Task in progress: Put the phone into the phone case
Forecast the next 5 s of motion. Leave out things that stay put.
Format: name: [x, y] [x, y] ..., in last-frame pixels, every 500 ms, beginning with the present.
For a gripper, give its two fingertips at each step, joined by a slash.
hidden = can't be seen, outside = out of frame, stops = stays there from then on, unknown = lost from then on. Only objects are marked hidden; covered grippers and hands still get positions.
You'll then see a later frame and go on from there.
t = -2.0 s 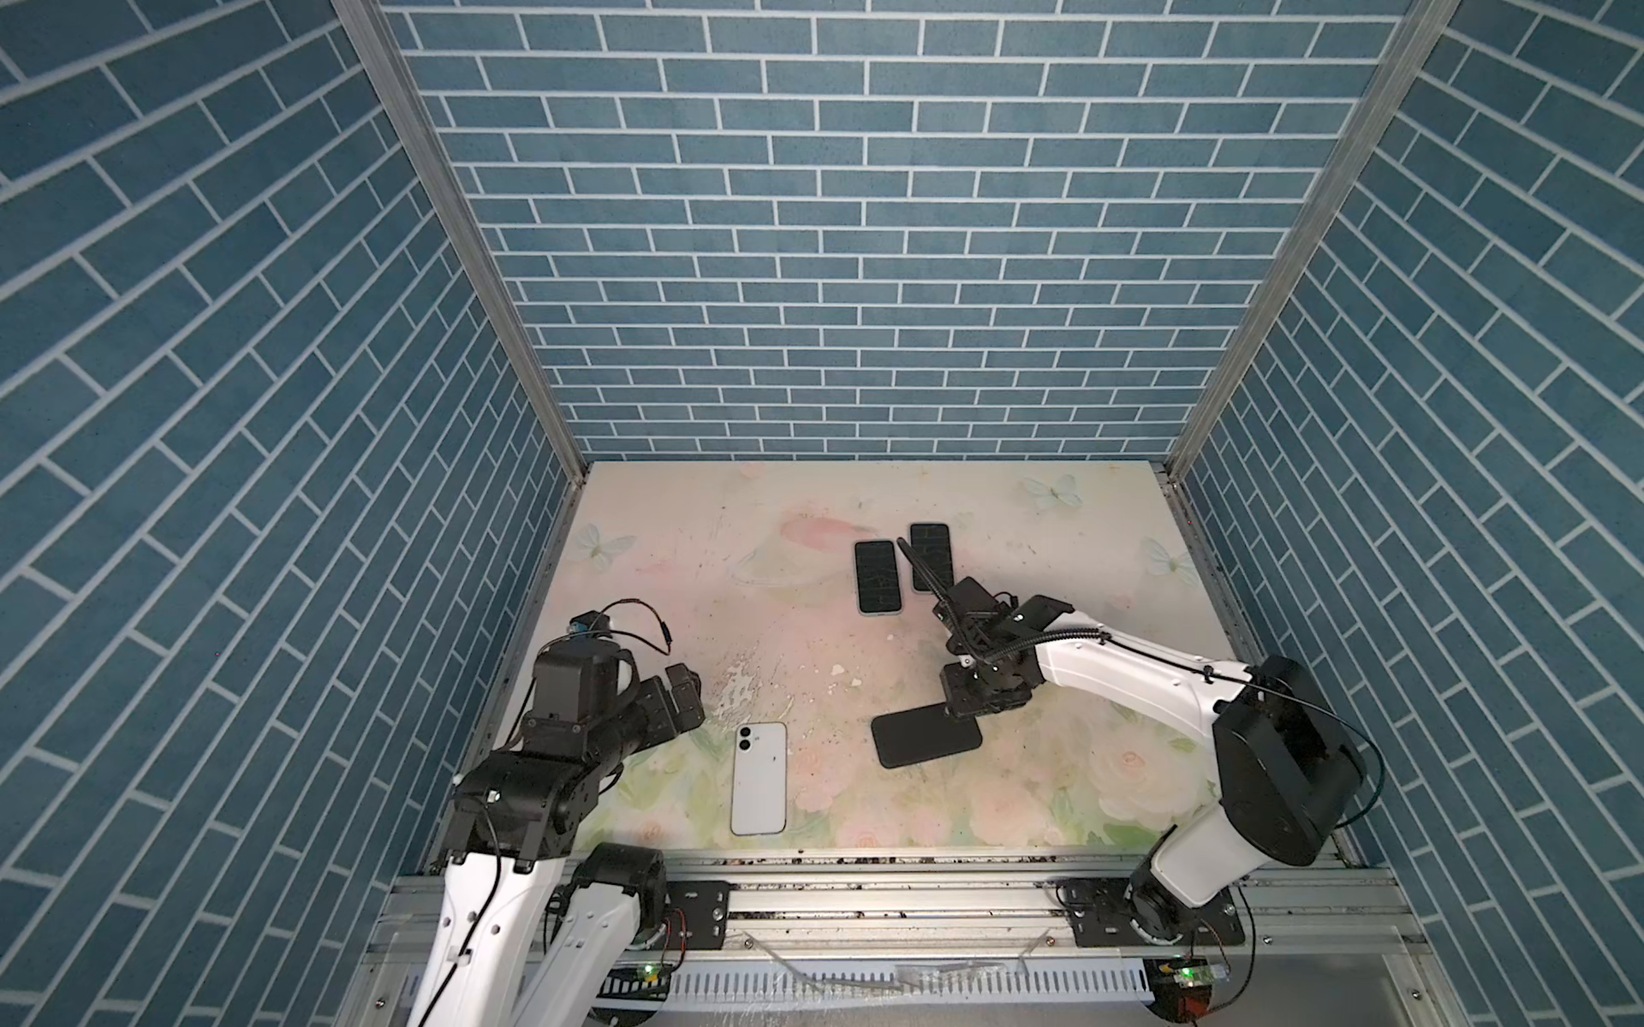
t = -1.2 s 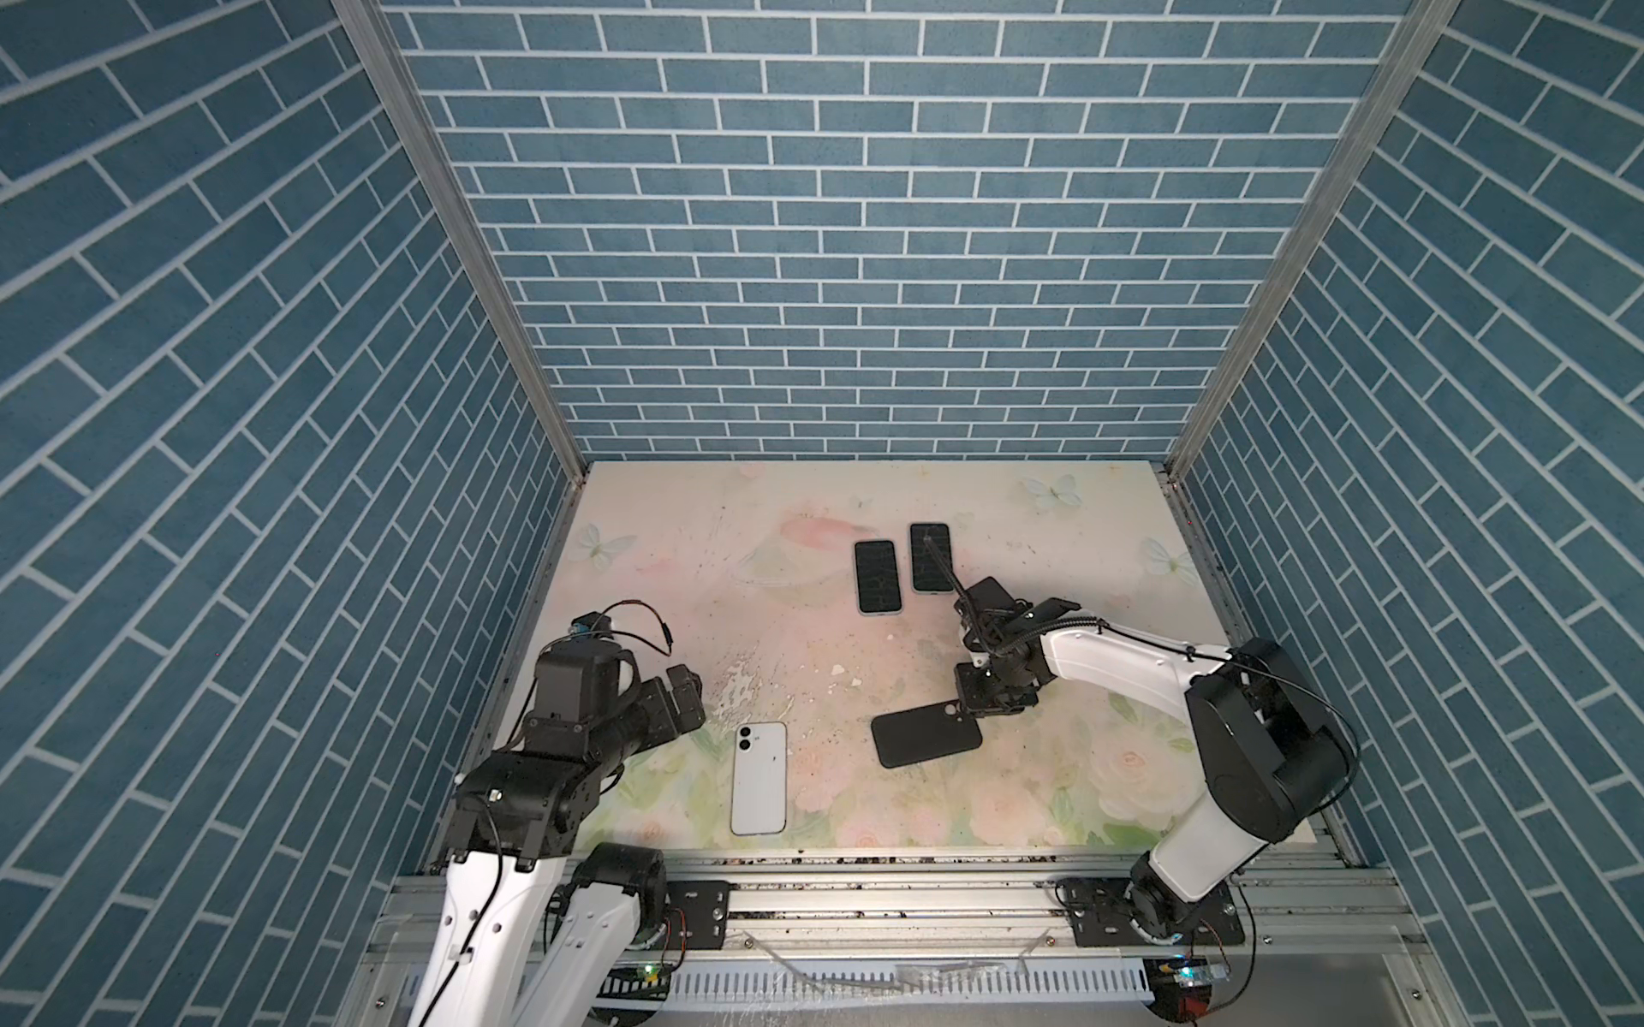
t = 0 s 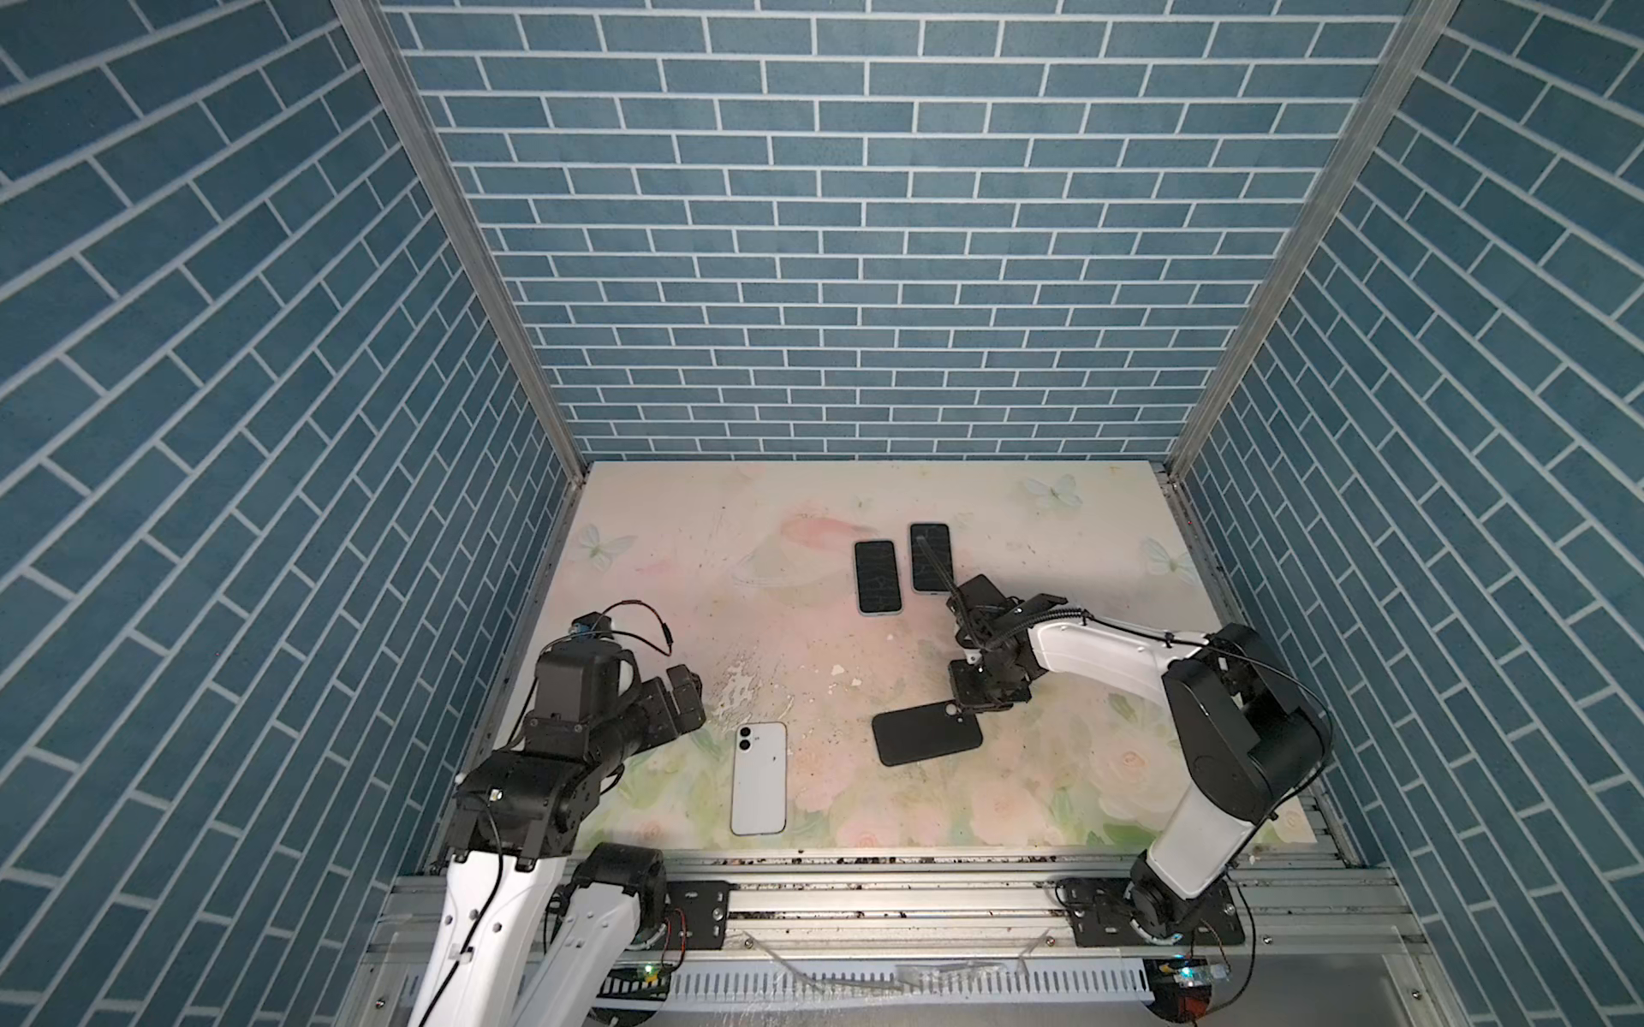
black phone case: [927, 734] [932, 721] [943, 703] [941, 707] [936, 712] [930, 714] [896, 665] [904, 701] [890, 710] stops
robot's left gripper: [627, 708]/[698, 682] [650, 704]/[721, 686] [817, 683]/[865, 753] [927, 711]/[935, 779] [938, 708]/[931, 757] [917, 721]/[917, 722] [876, 671]/[878, 675] [895, 706]/[897, 706] [828, 661]/[883, 658] [772, 732]/[817, 728] [828, 745]/[874, 743]
robot's right gripper: [964, 708]/[975, 707] [975, 697]/[980, 697] [990, 681]/[995, 680] [994, 685]/[998, 685] [993, 691]/[996, 692] [986, 693]/[994, 695] [1014, 667]/[1048, 673] [1057, 672]/[1095, 678] [1043, 681]/[1098, 690] [987, 708]/[1045, 721] [987, 711]/[1041, 725]

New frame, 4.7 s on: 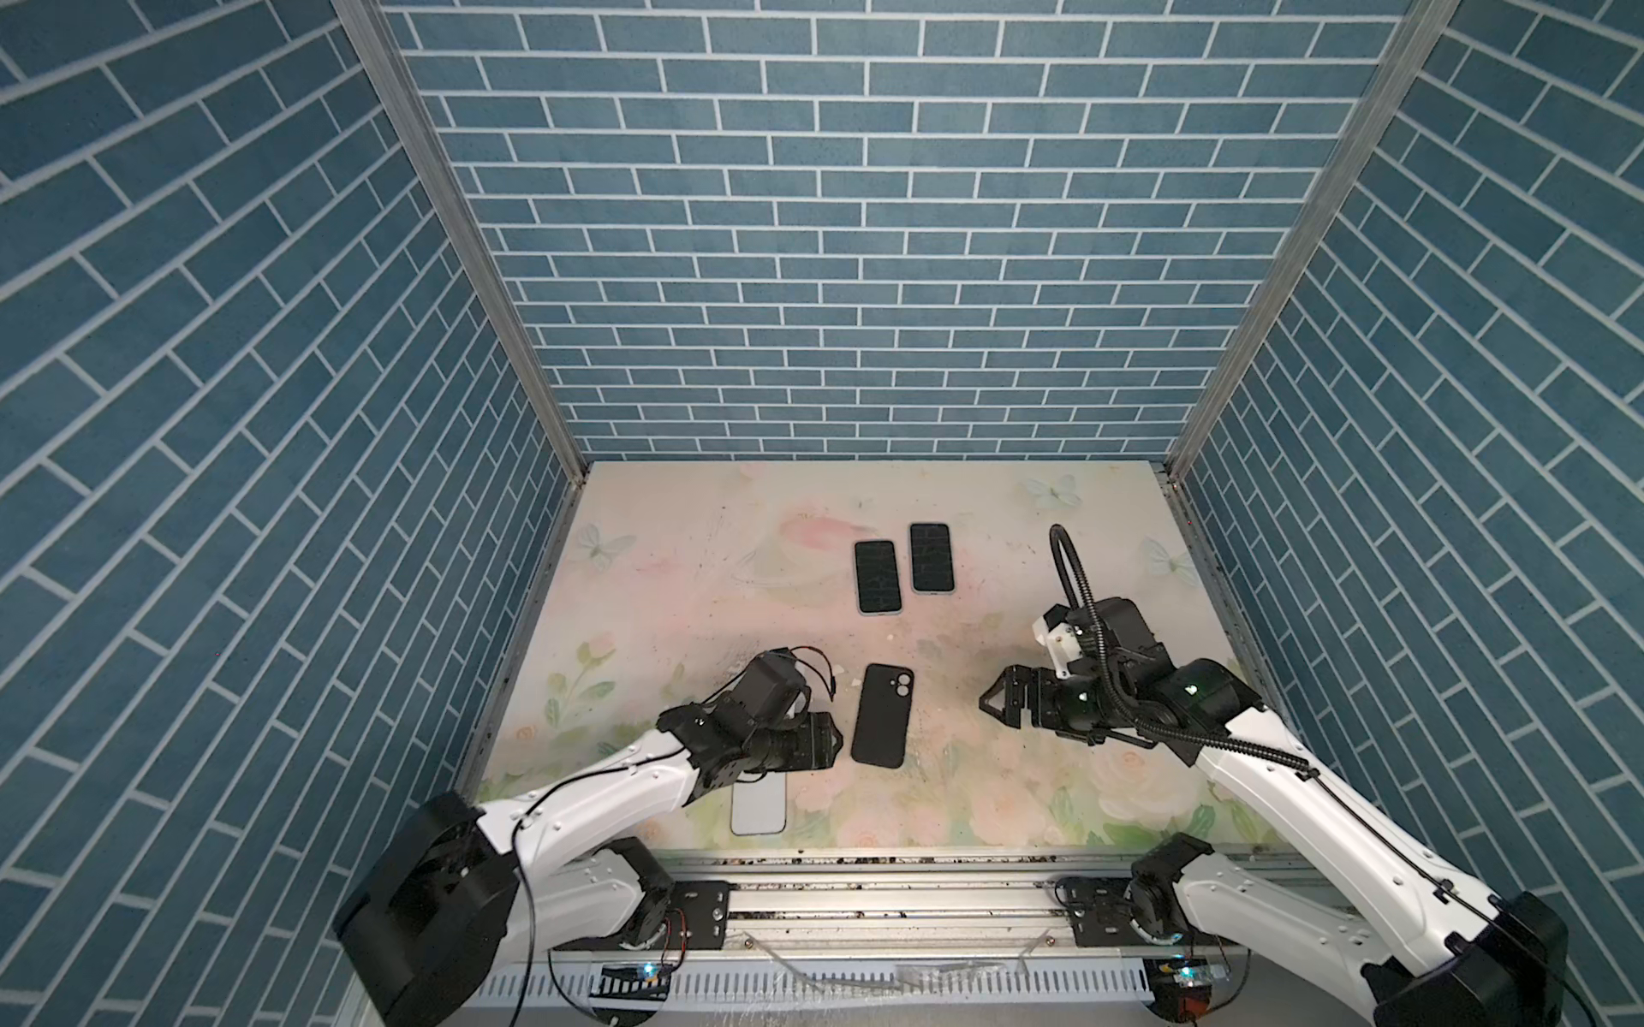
black phone case: [884, 714] [891, 714] [897, 714] [902, 714] [902, 714] [904, 712] [911, 709] [918, 706] stops
white phone: [758, 778] [758, 778] [758, 778] [766, 776] [786, 773] [811, 767] [841, 759] [871, 752] [889, 747] stops
robot's left gripper: [797, 745]/[841, 742] [856, 742]/[902, 742] [878, 734]/[923, 735] [744, 727]/[811, 718] [716, 783]/[783, 768] [811, 761]/[871, 738] [780, 779]/[842, 757] [873, 775]/[936, 762] [762, 707]/[818, 682] [592, 702]/[671, 688] [588, 709]/[669, 696]
robot's right gripper: [983, 702]/[1038, 715] [987, 710]/[1041, 725] [986, 712]/[1040, 727] [975, 709]/[1025, 727] [972, 706]/[1023, 725] [971, 710]/[1022, 728] [940, 727]/[995, 738] [944, 716]/[998, 727] [934, 748]/[984, 751] [874, 756]/[925, 744] [864, 749]/[914, 732]

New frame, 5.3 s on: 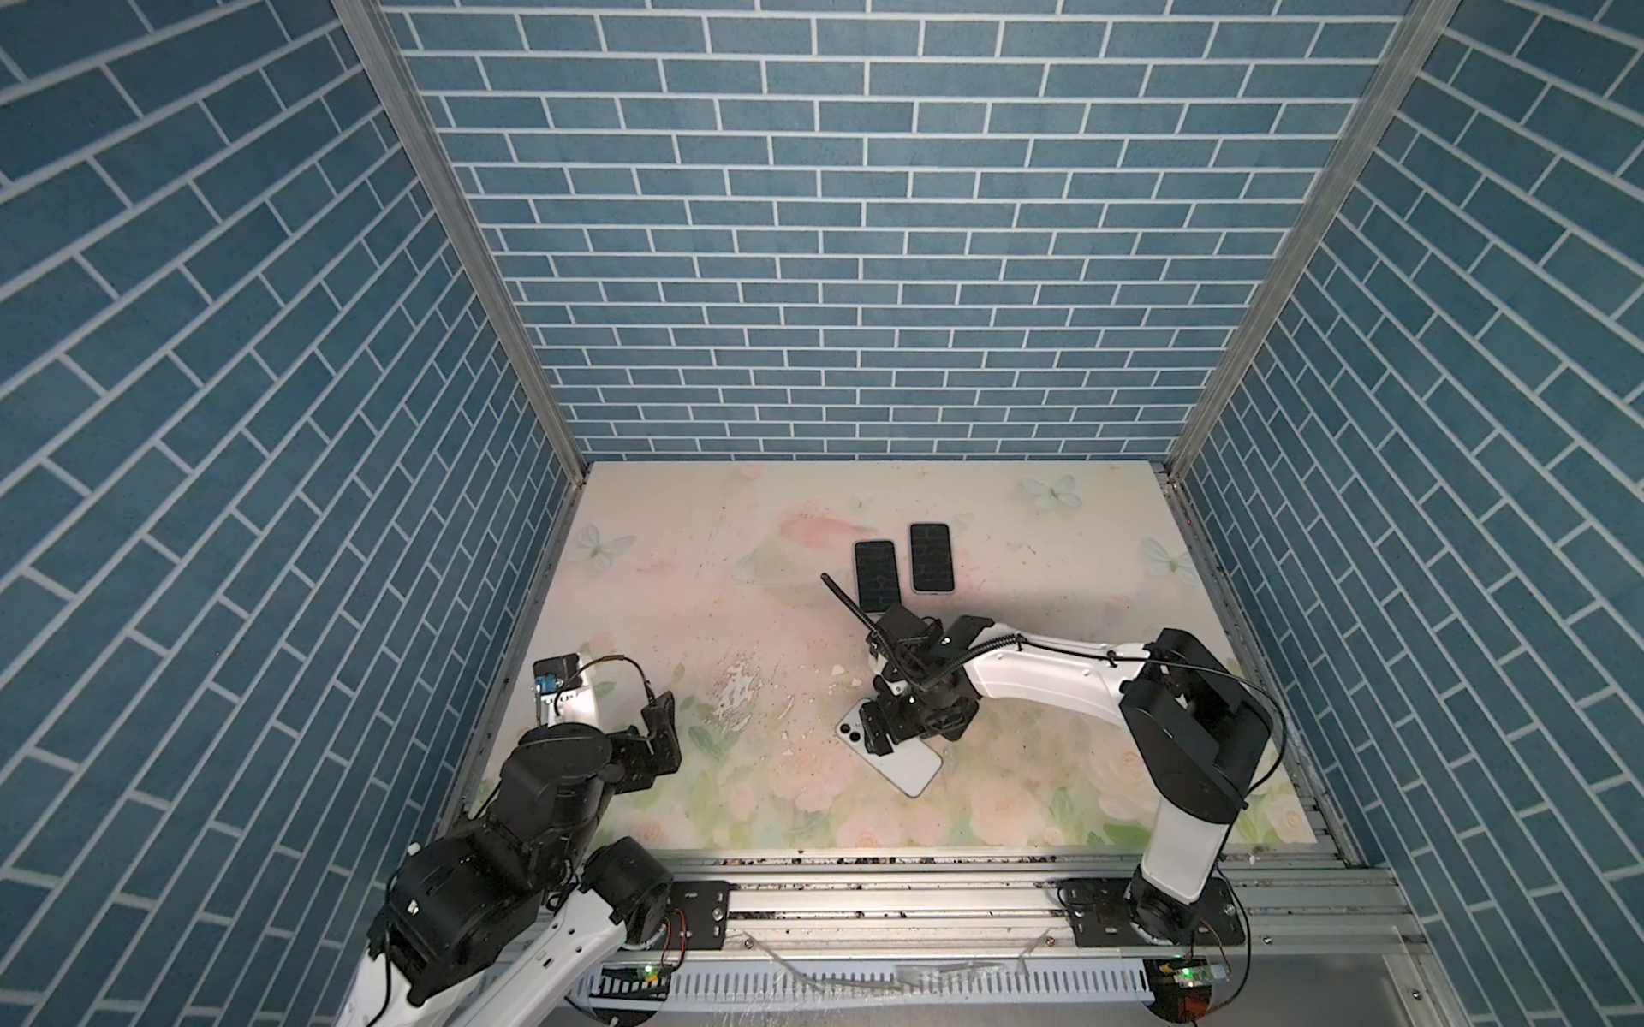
white phone: [889, 747] [889, 747] [889, 749] [892, 741] [918, 716] [941, 700] [936, 696] stops
robot's right gripper: [868, 749]/[918, 730] [875, 772]/[923, 741] [880, 777]/[918, 746] [882, 764]/[919, 734] [904, 730]/[944, 704] [928, 718]/[970, 699] [914, 711]/[958, 696] [903, 695]/[951, 681] stops

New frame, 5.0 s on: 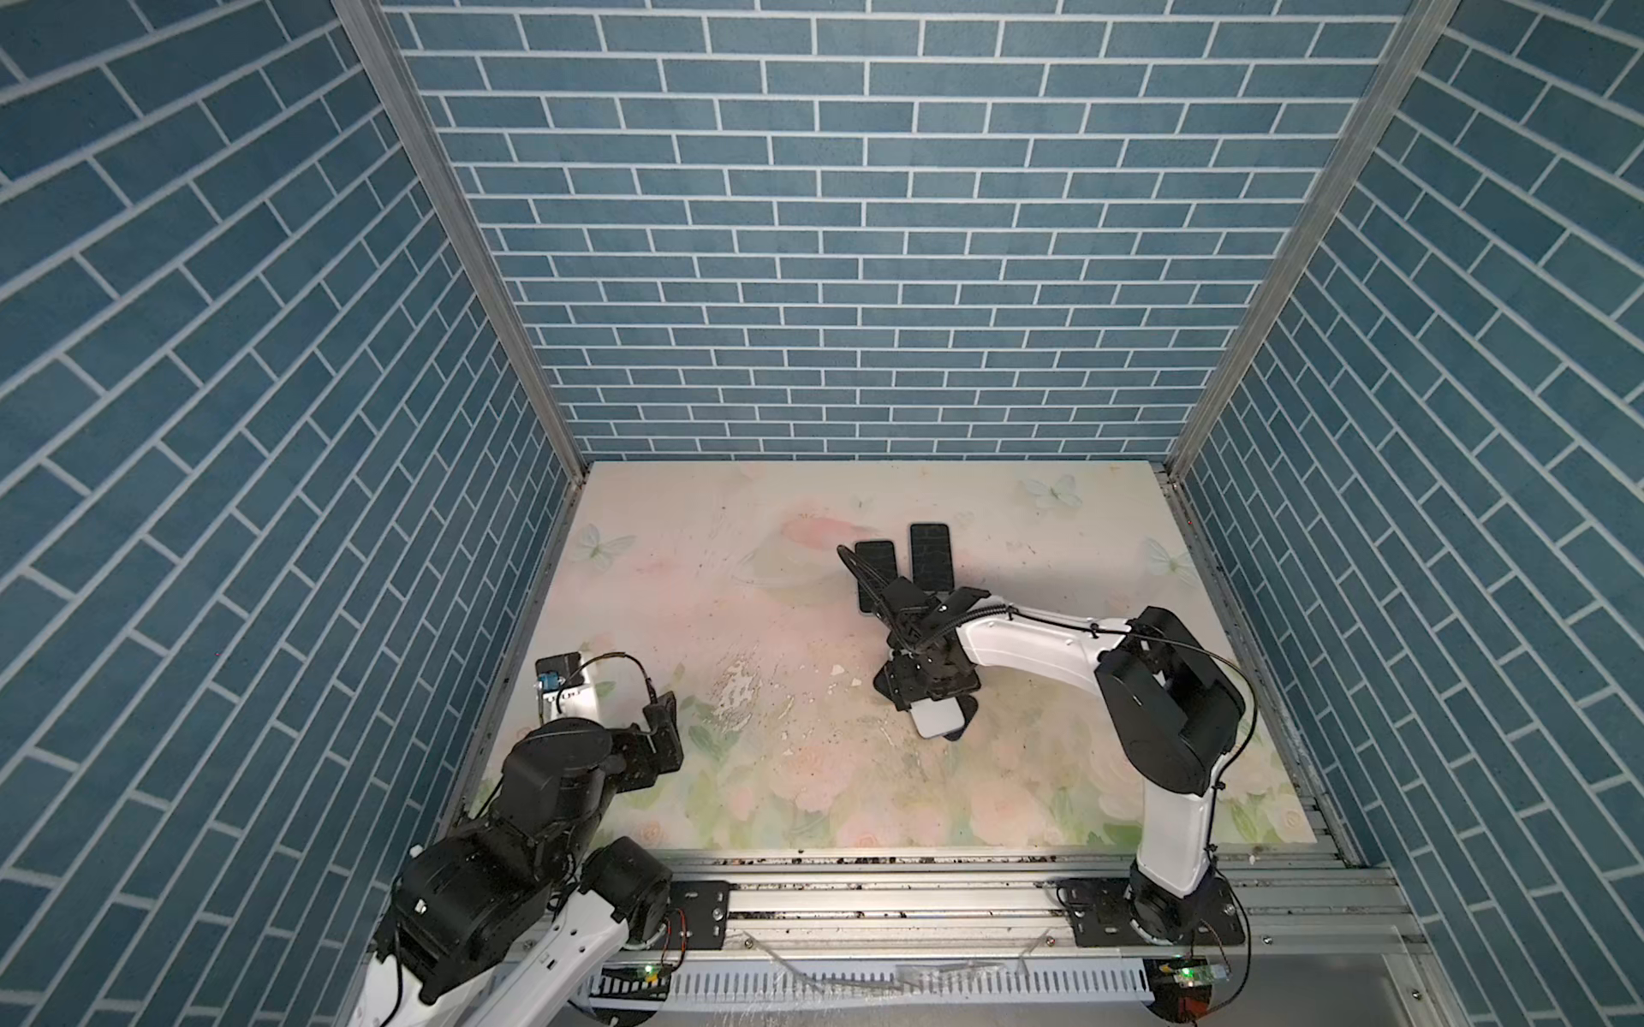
white phone: [927, 688] [927, 675] [940, 681] [953, 742] [943, 783] [941, 781] [933, 770] [930, 756] [949, 738] [981, 718] [1012, 699]
robot's left gripper: [592, 713]/[673, 697] [591, 712]/[672, 698] [706, 653]/[768, 688] [889, 737]/[872, 812] [916, 731]/[893, 772] [902, 747]/[895, 757] [891, 745]/[888, 754] [862, 745]/[861, 755] [869, 749]/[869, 759] [871, 746]/[871, 759] [839, 649]/[880, 713]
robot's right gripper: [902, 699]/[948, 687] [903, 695]/[947, 685] [910, 670]/[951, 651] [935, 765]/[965, 738] [921, 808]/[944, 774] [918, 805]/[942, 769] [921, 792]/[945, 751] [970, 735]/[995, 693] [951, 757]/[961, 726] [950, 760]/[951, 754] [985, 704]/[988, 700]

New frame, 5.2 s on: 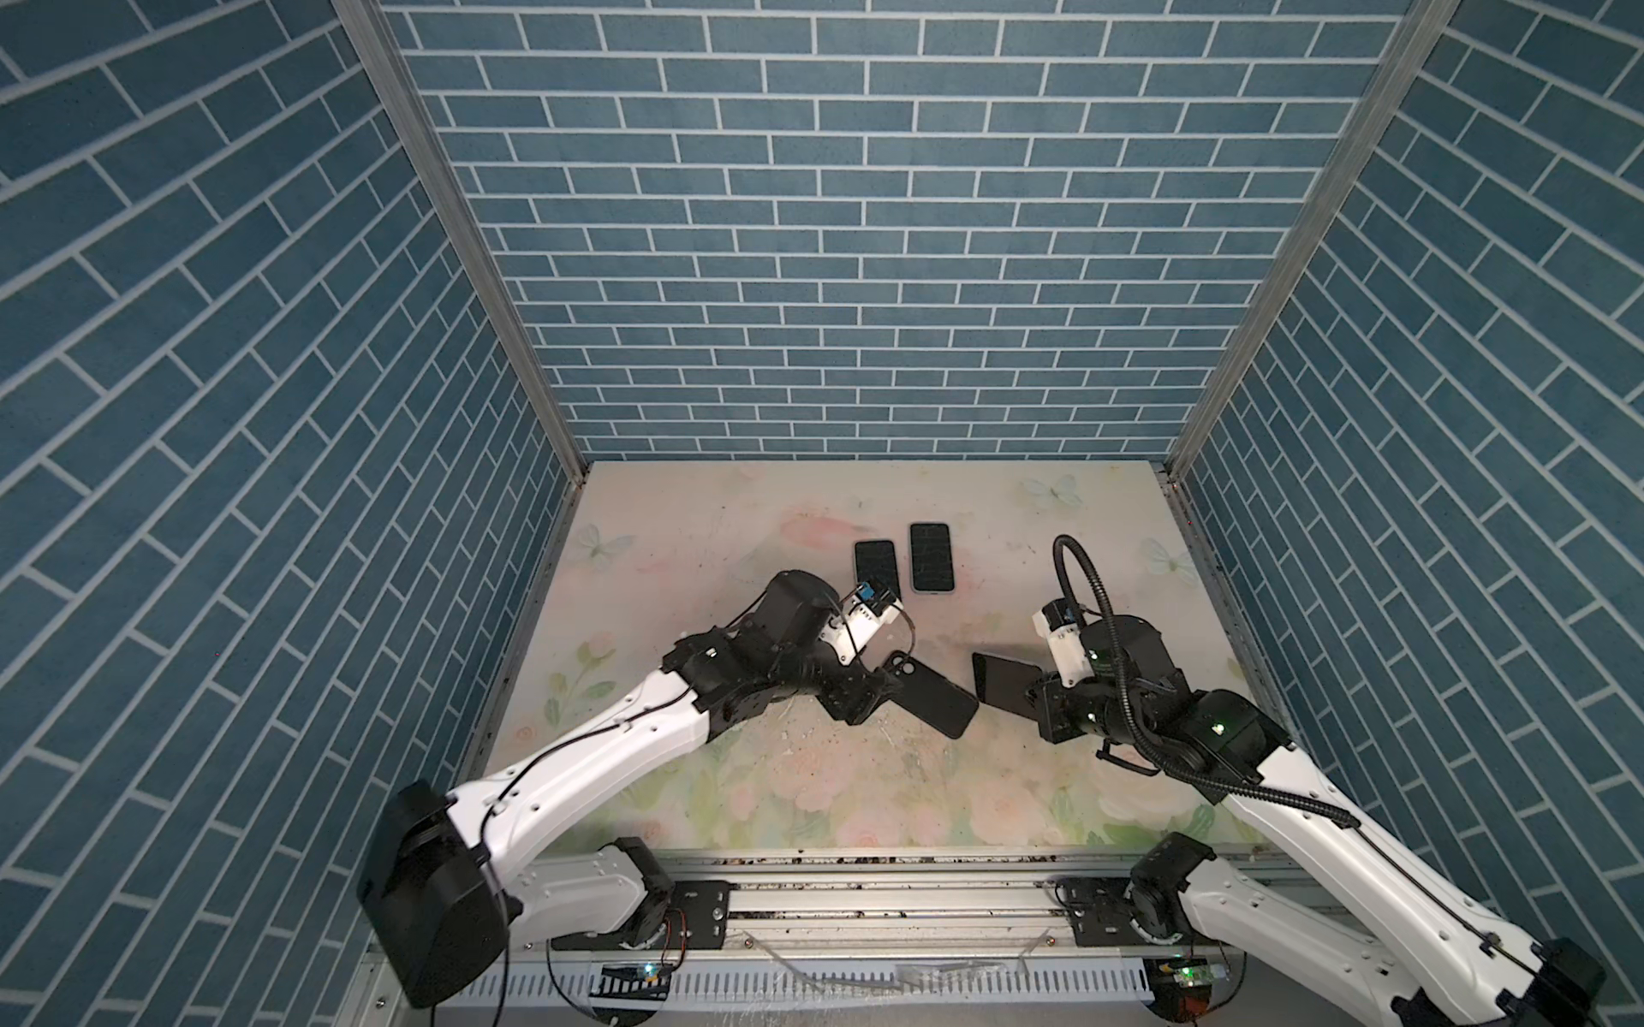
white phone: [1025, 691] [1027, 692] [1029, 694] [1027, 695] [980, 695] [953, 689] [934, 681] [924, 687] [917, 692] [909, 691] [902, 691]
robot's left gripper: [865, 650]/[898, 686] [891, 652]/[896, 655] [885, 662]/[888, 664] [854, 701]/[855, 702] [838, 696]/[859, 701] [844, 691]/[866, 684] stops
robot's right gripper: [1021, 691]/[1026, 689] [1033, 686]/[1037, 686] [1038, 690]/[1042, 690] [1025, 691]/[1029, 691] [979, 699]/[982, 700] [947, 686]/[950, 688] [939, 679]/[942, 681] [933, 686]/[936, 688] [930, 692]/[933, 695] [923, 692]/[926, 694] [913, 691]/[916, 693]

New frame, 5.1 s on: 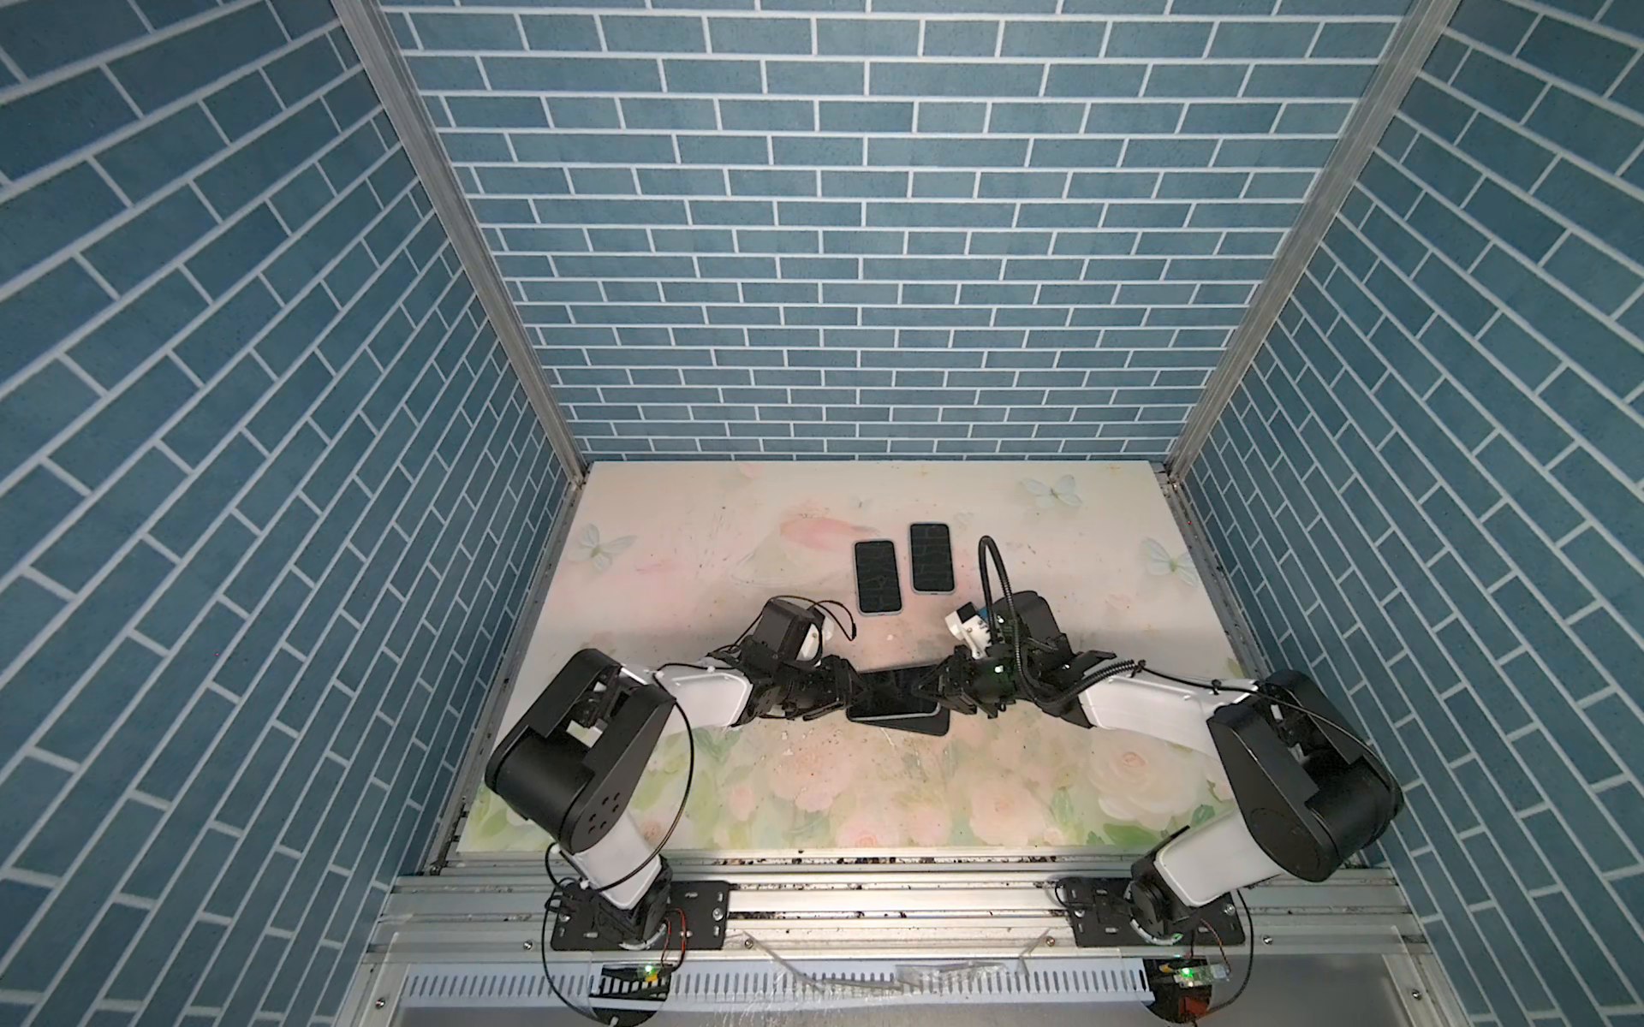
robot's left gripper: [849, 699]/[871, 691] [848, 699]/[869, 689] [842, 710]/[864, 701] [839, 715]/[862, 706] [838, 711]/[859, 705] [842, 710]/[859, 710] [830, 720]/[844, 720] [839, 717]/[854, 718] [849, 703]/[865, 703] [846, 708]/[862, 708] [839, 710]/[855, 712]
robot's right gripper: [912, 691]/[915, 693] [910, 689]/[912, 691] [910, 698]/[917, 703] [925, 713]/[940, 721] [933, 720]/[948, 727] stops

